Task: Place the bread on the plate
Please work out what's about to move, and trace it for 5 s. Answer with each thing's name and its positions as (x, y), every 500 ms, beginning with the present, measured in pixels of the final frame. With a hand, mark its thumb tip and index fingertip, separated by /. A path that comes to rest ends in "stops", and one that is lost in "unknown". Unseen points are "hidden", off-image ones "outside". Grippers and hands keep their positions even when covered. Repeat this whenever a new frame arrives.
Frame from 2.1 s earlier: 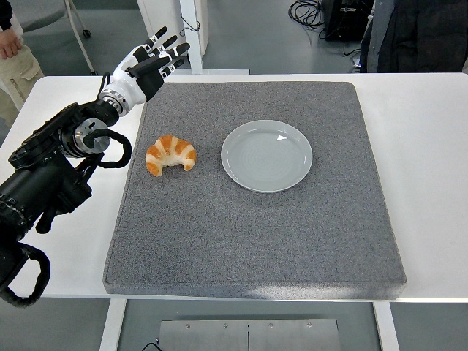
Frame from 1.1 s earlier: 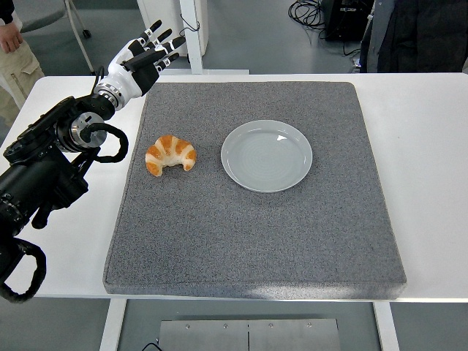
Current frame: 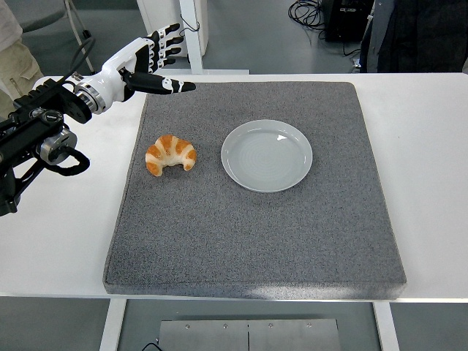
croissant bread: (170, 154) (170, 154) (170, 154) (170, 154) (170, 154) (170, 154) (171, 152) (171, 151) (170, 144) (169, 118) (165, 67)
black and white robot hand: (195, 86)/(179, 26) (175, 115)/(175, 42) (150, 152)/(169, 82) (149, 159)/(167, 94) (174, 160)/(184, 95) (164, 167)/(175, 105) (173, 167)/(184, 108) (181, 164)/(191, 114) (181, 154)/(192, 128) (180, 129)/(191, 107) (176, 81)/(190, 59)

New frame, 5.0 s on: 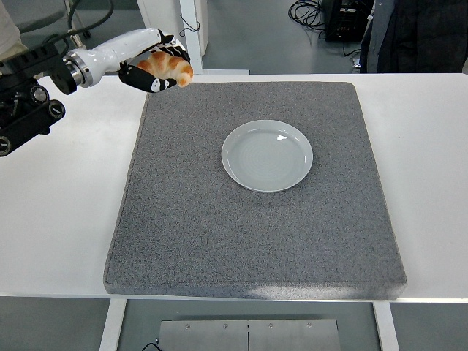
croissant bread: (165, 69) (180, 34) (238, 57) (278, 92) (276, 127) (271, 141) (260, 151) (255, 152) (251, 151) stops
black and white robot hand: (175, 83)/(189, 60) (192, 51)/(209, 27) (247, 74)/(267, 53) (285, 106)/(306, 89) (282, 139)/(302, 124) (276, 153)/(295, 138) (265, 161)/(283, 147) (261, 164)/(282, 144) (261, 163)/(295, 119) (271, 143)/(312, 84) (267, 95)/(283, 39)

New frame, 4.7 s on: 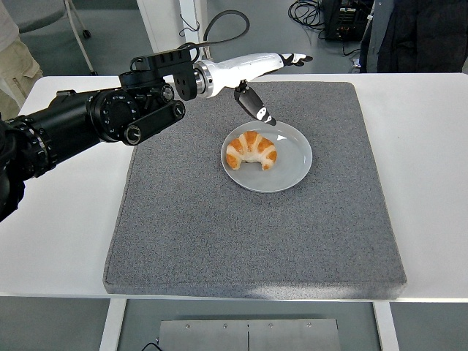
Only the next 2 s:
black and white robot hand: (275, 124)/(312, 59) (261, 75)/(264, 26) (245, 36)/(220, 0) (220, 33)/(196, 2) (208, 45)/(174, 13)

